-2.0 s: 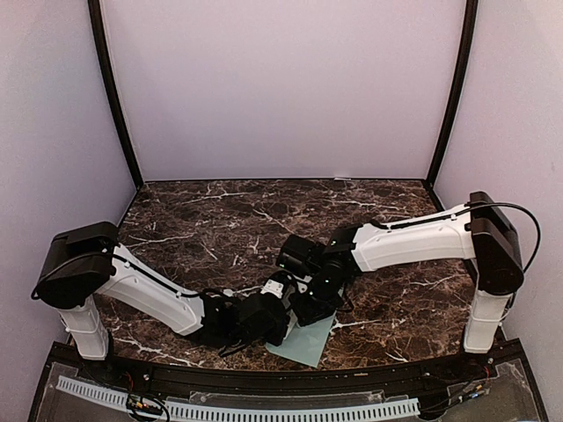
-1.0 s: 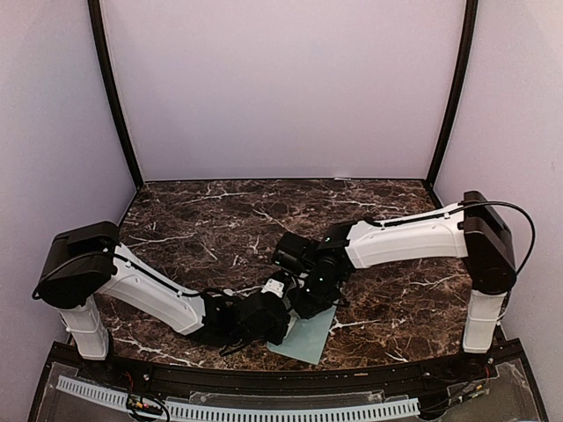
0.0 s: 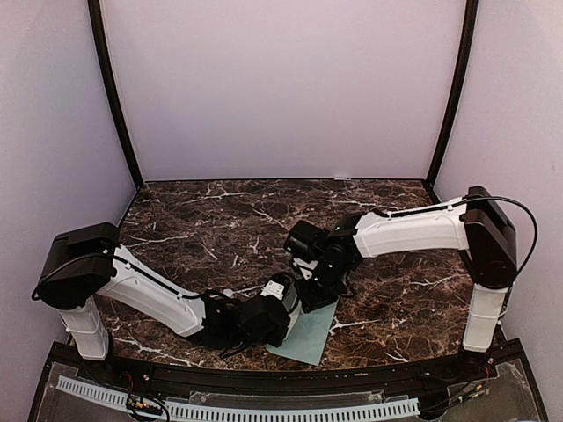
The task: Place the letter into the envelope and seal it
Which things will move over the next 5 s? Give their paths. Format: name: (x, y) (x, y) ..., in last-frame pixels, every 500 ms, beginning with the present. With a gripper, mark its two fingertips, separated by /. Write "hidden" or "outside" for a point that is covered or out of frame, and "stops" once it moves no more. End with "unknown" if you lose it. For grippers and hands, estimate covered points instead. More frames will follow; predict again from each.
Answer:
robot's right gripper: (308, 310)/(314, 307) (305, 319)/(312, 316) (306, 320)/(313, 317) (310, 314)/(316, 311) (302, 327)/(309, 325) (300, 328)/(306, 326) (304, 309)/(310, 307) (306, 310)/(313, 307) (298, 328)/(305, 325) (299, 320)/(306, 317) (306, 304)/(313, 301)

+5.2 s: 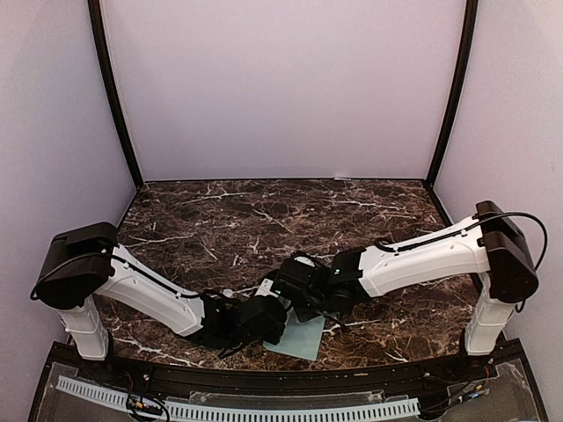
light blue envelope: (297, 317) (293, 312) (292, 312) (292, 312) (292, 312) (292, 312) (292, 312) (292, 312) (290, 311) (288, 309) (284, 309)
robot's left gripper: (278, 313)/(278, 313) (274, 310)/(275, 310) (266, 306)/(279, 310) (263, 295)/(279, 299) (250, 284)/(269, 289) (236, 277)/(255, 282) (230, 278)/(245, 282) (239, 291)/(252, 295) (250, 297)/(261, 301) (262, 302)/(269, 306) (275, 307)/(278, 309)
robot's right gripper: (307, 299)/(314, 296) (333, 288)/(341, 286) (342, 293)/(349, 292) (337, 303)/(344, 302) (332, 306)/(344, 305) (330, 306)/(350, 303) (317, 292)/(332, 289) (299, 307)/(312, 305) (306, 315)/(319, 314) (299, 312)/(310, 310) (294, 312)/(305, 311)

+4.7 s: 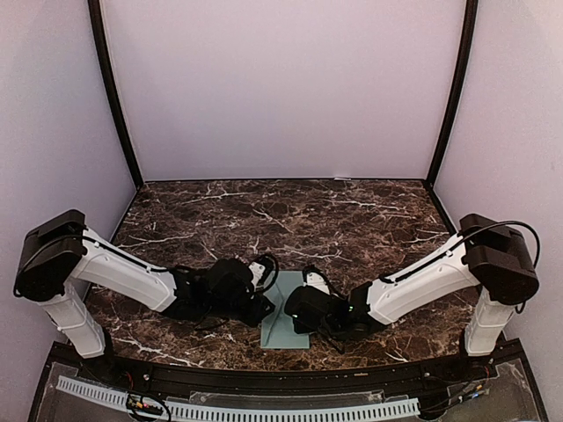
light blue envelope: (287, 309) (281, 309) (281, 310) (279, 315) (279, 317) (279, 317) (279, 318) (277, 321) stops
robot's left gripper: (268, 305)/(273, 308) (279, 308)/(280, 308) (283, 307)/(283, 307) (280, 313)/(280, 314) (274, 312)/(274, 312) (275, 314)/(275, 314) (275, 314)/(275, 314) (275, 316)/(275, 316) (274, 320)/(275, 320) (276, 320)/(276, 320) (260, 320)/(260, 320)
robot's right gripper: (296, 311)/(307, 310) (293, 314)/(303, 313) (295, 329)/(305, 328) (297, 299)/(302, 298) (280, 298)/(280, 298) (281, 305)/(281, 305) (280, 309)/(280, 309) (279, 314)/(279, 314) (279, 319)/(279, 319) stops

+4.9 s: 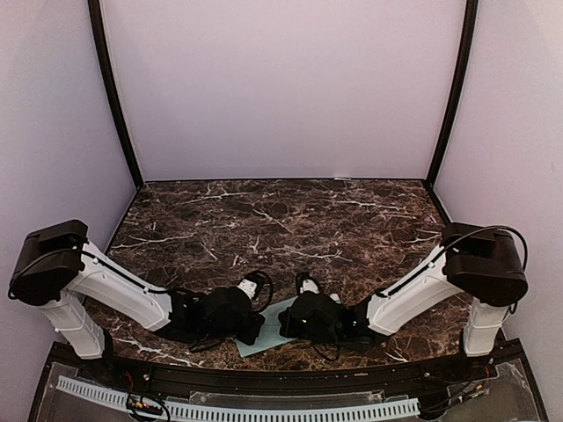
light blue envelope: (276, 324) (274, 331) (273, 336) (273, 336) (264, 331) (256, 327) (257, 324) (262, 323) (266, 323) stops
robot's left gripper: (261, 320)/(261, 320) (264, 317)/(264, 317) (265, 316)/(265, 316) (265, 315)/(265, 315) (265, 313)/(265, 313) (266, 311)/(266, 311) (260, 312)/(260, 312) (265, 322)/(265, 322) (265, 318)/(266, 318) (265, 313)/(265, 314) (272, 310)/(272, 310)
robot's right gripper: (281, 319)/(281, 319) (273, 323)/(273, 323) (264, 327)/(264, 327) (274, 334)/(274, 334) (273, 336)/(273, 336) (262, 332)/(262, 332) (264, 329)/(264, 329) (266, 330)/(266, 330) (276, 330)/(276, 330) (287, 319)/(287, 319) (277, 326)/(277, 326)

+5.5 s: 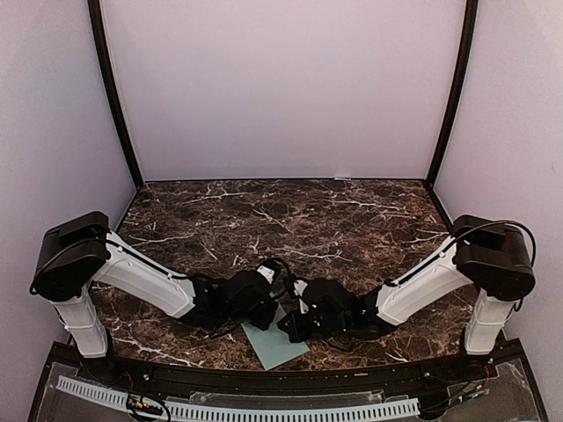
robot's left gripper: (272, 304)/(272, 304) (267, 305)/(267, 306) (267, 305)/(267, 305) (267, 307)/(268, 307) (273, 322)/(273, 322) (267, 315)/(267, 315) (262, 309)/(262, 309) (248, 287)/(250, 287) (229, 281)/(240, 286) stops
robot's right gripper: (280, 326)/(280, 326) (288, 322)/(288, 322) (276, 325)/(276, 325) (279, 324)/(279, 324) (280, 325)/(280, 325) (282, 325)/(282, 325) (289, 326)/(289, 326) (301, 321)/(312, 317) (329, 302)/(345, 295) (335, 309)/(350, 302) (336, 312)/(342, 309)

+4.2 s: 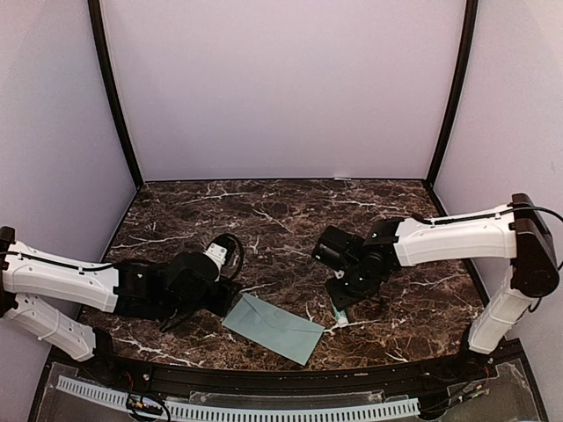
glue stick: (339, 309) (339, 309) (322, 299) (288, 282) (248, 274) (228, 271) (225, 269) (219, 273) (216, 273) stops
robot's left gripper: (228, 281)/(240, 286) (227, 281)/(240, 287) (225, 280)/(239, 286) (224, 278)/(237, 286) (226, 286)/(229, 301) (227, 291)/(225, 309) (218, 277)/(218, 295) (229, 289)/(231, 305) (229, 292)/(229, 305) (229, 291)/(229, 306) (227, 292)/(228, 302)
robot's right gripper: (335, 302)/(352, 295) (334, 311)/(347, 305) (335, 311)/(342, 308) (306, 285)/(312, 282) (242, 272)/(248, 269) (217, 272)/(224, 269) (216, 269)/(223, 266) (210, 275)/(217, 271) (207, 274)/(214, 270) stops

